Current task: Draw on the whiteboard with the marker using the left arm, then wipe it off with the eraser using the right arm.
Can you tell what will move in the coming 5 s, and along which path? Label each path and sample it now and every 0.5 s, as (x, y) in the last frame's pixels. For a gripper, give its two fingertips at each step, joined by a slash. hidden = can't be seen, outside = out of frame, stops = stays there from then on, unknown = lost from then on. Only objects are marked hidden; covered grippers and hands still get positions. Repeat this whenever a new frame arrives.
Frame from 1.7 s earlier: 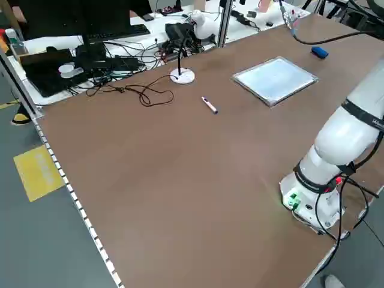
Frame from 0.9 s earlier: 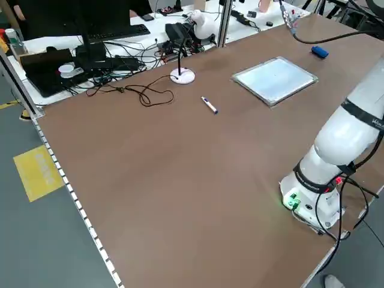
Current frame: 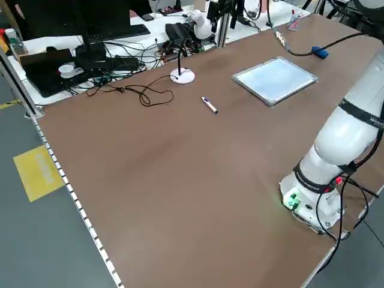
white marker with blue ends: (209, 105) (209, 105) (209, 105) (209, 105) (209, 105) (209, 105) (209, 105) (209, 105) (209, 104) (209, 104) (220, 89)
left gripper: (214, 32)/(232, 28) (211, 53)/(229, 49) (209, 74)/(226, 69) (209, 87)/(225, 81) (210, 98)/(225, 92) (208, 105)/(222, 100) (206, 111)/(218, 106) (206, 112)/(216, 108) (207, 111)/(215, 108) (209, 109)/(215, 107) (221, 93)/(225, 91)

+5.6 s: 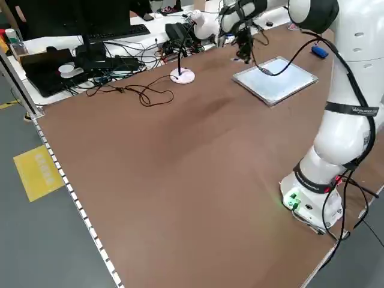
white marker with blue ends: (241, 60) (261, 55) (273, 52) hidden hidden hidden hidden hidden hidden hidden hidden
left gripper: (244, 62)/(247, 61) (265, 54)/(269, 52) (280, 50)/(282, 48) (282, 54)/(285, 52) (285, 58)/(288, 56) (285, 61)/(288, 59) (285, 63)/(288, 61) (286, 65)/(289, 64) (286, 67)/(289, 65) (285, 67)/(288, 65) (283, 67)/(286, 65)

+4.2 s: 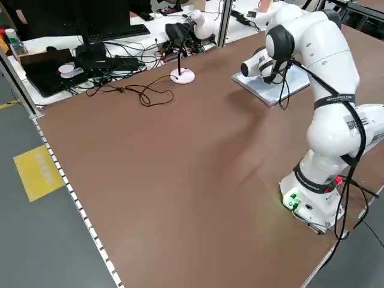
white marker with blue ends: hidden hidden hidden hidden hidden hidden hidden hidden (268, 57) (256, 57) (244, 57)
left gripper: (286, 67)/(289, 65) (284, 67)/(287, 65) (282, 67)/(285, 65) (282, 67)/(285, 65) (281, 68)/(284, 66) (278, 67)/(281, 65) (275, 67)/(278, 65) (272, 60)/(275, 58) (267, 54)/(270, 53) (258, 56)/(261, 54) (248, 58)/(251, 56)

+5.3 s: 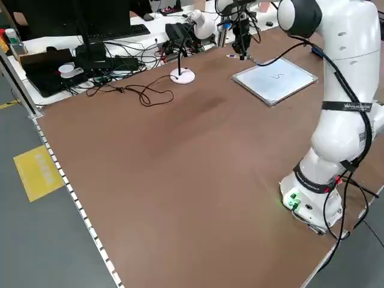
white marker with blue ends: (237, 57) (228, 71) (218, 84) (211, 96) (211, 98) (212, 100) stops
left gripper: (242, 59)/(245, 57) (231, 74)/(235, 72) (220, 89)/(224, 87) (212, 101)/(216, 99) (213, 103)/(217, 102) (214, 106)/(219, 104) (213, 106)/(220, 102) (212, 106)/(222, 101) (206, 88)/(219, 83) (203, 63)/(219, 58) (203, 33)/(220, 29)

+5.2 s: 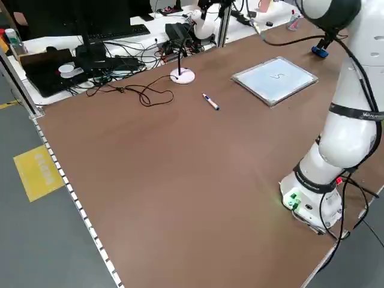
blue eraser: (320, 52) (320, 52) (318, 50) (315, 44) (306, 42) (298, 46) (293, 57) (289, 67) (285, 73) (281, 75) (277, 78)
right gripper: (317, 49)/(322, 51) (317, 49)/(322, 51) (316, 46)/(320, 49) (312, 41)/(317, 43) (305, 38)/(309, 41) (296, 42)/(301, 45) (292, 53)/(296, 56) (287, 64)/(292, 67) (283, 69)/(287, 72) (279, 71)/(284, 74) (275, 74)/(280, 77)

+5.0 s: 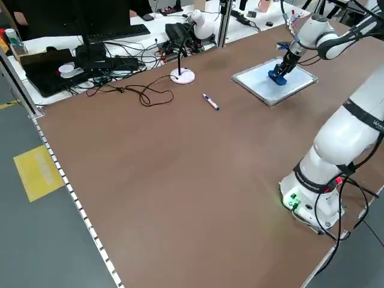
blue eraser: (277, 78) (279, 71) (281, 64) (283, 56) (284, 63) (284, 67) (282, 70) (280, 73) (278, 75) (276, 78) (274, 81)
right gripper: (275, 74)/(280, 77) (276, 67)/(281, 70) (278, 59)/(283, 62) (280, 52)/(285, 55) (281, 59)/(286, 62) (281, 63)/(286, 66) (280, 66)/(285, 69) (278, 68)/(283, 71) (276, 71)/(281, 74) (274, 74)/(279, 77) (272, 77)/(277, 80)

